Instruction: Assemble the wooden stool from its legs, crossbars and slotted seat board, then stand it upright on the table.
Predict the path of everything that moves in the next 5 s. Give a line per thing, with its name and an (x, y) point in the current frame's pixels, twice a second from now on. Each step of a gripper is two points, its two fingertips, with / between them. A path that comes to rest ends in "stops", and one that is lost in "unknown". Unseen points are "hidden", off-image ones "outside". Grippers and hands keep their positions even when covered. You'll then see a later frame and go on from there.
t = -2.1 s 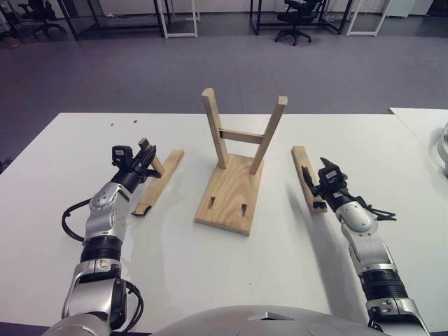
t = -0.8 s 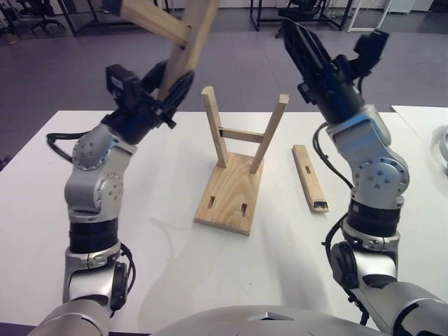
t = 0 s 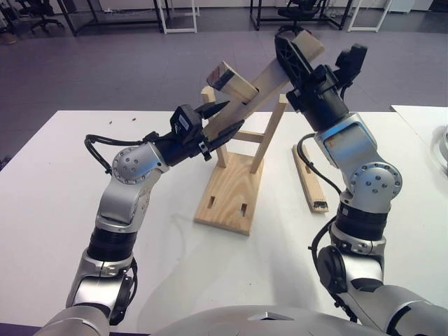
wooden seat board with two attached legs: (236, 171) (237, 173) (241, 172) (248, 171) (254, 170) (255, 168) (253, 164) stops
wooden leg with crossbar: (258, 87) (283, 156) (293, 182) (293, 179) (293, 176) (292, 172) (291, 168) stops
slotted wooden leg: (309, 178) (309, 178) (309, 179) (308, 179) (308, 180) (308, 180) (309, 179) (302, 141) (287, 44) (281, 28) (195, 78)
left gripper: (230, 101)/(245, 120) (201, 165)/(216, 177) (188, 181)/(206, 190) (187, 165)/(208, 174) (186, 149)/(211, 159) (187, 140)/(212, 149) (187, 132)/(213, 141) (200, 96)/(225, 102) (232, 16)/(255, 17) (221, 0)/(244, 0) (154, 38)/(169, 35)
right gripper: (276, 36)/(289, 38) (303, 121)/(314, 123) (311, 153)/(323, 154) (305, 149)/(320, 149) (299, 145)/(318, 144) (300, 158)/(318, 156) (302, 176)/(319, 171) (299, 156)/(320, 146) (290, 81)/(319, 58) (283, 70)/(312, 46) (316, 86)/(340, 77)

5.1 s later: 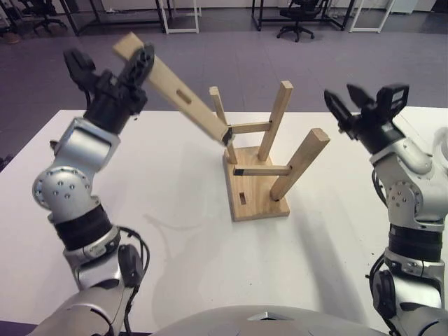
wooden seat board with two attached legs: (253, 161) (245, 163) (241, 165) (238, 165) (239, 165) (248, 164) (256, 163) (257, 164) (257, 163) (256, 174) (257, 187)
wooden leg with crossbar: (292, 165) (274, 173) (266, 175) (262, 175) (264, 175) (278, 174) (293, 171) (292, 172) (292, 172) (267, 192) (226, 211)
slotted wooden leg: (174, 90) (190, 173) (192, 167) (197, 168) (201, 167) (212, 168) (227, 171) (228, 170) (227, 169) (209, 172) (191, 167)
left gripper: (139, 48)/(151, 44) (163, 145)/(172, 141) (167, 142)/(183, 136) (176, 143)/(194, 137) (182, 142)/(200, 137) (201, 100)/(224, 99) (217, 56)/(245, 64) (219, 88)/(241, 104) (210, 85)/(229, 96) (166, 114)/(183, 124) (166, 196)/(180, 212)
right gripper: (325, 90)/(348, 84) (272, 152)/(295, 147) (292, 135)/(310, 127) (286, 82)/(310, 75) (214, 157)/(226, 137) (238, 124)/(257, 102) (280, 86)/(306, 69) (297, 98)/(317, 91) (304, 90)/(320, 88) (306, 142)/(317, 139) (279, 213)/(288, 202)

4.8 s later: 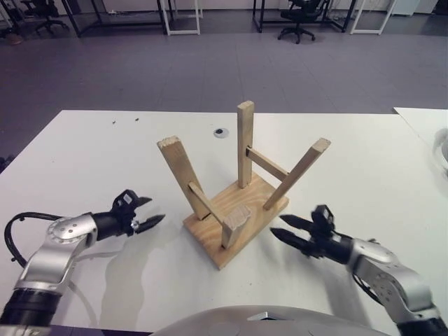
wooden seat board with two attached legs: (253, 192) (263, 179) (264, 175) (264, 172) (258, 186) (255, 188) (258, 183) (265, 155) (272, 162) (257, 177) (250, 177)
wooden leg with crossbar: (227, 221) (224, 195) (218, 169) (212, 144) (207, 152) (206, 154) (208, 147) (207, 124) hidden hidden hidden
slotted wooden leg: (183, 178) (202, 152) hidden hidden (207, 181) hidden hidden hidden (207, 220) (200, 227) (197, 228)
left gripper: (152, 199)/(165, 215) (188, 191)/(202, 208) (183, 188)/(198, 204) (177, 184)/(194, 201) (179, 188)/(192, 210) (189, 204)/(192, 230) (199, 193)/(204, 216) (195, 162)/(202, 178) (191, 152)/(201, 153) (180, 161)/(187, 145) (127, 131)/(132, 122)
right gripper: (270, 228)/(279, 216) (293, 190)/(300, 180) (300, 194)/(310, 182) (307, 197)/(320, 184) (308, 198)/(322, 183) (301, 214)/(307, 194) (293, 204)/(302, 188) (318, 160)/(325, 147) (343, 154)/(350, 153) (331, 157)/(332, 166) (353, 132)/(355, 139)

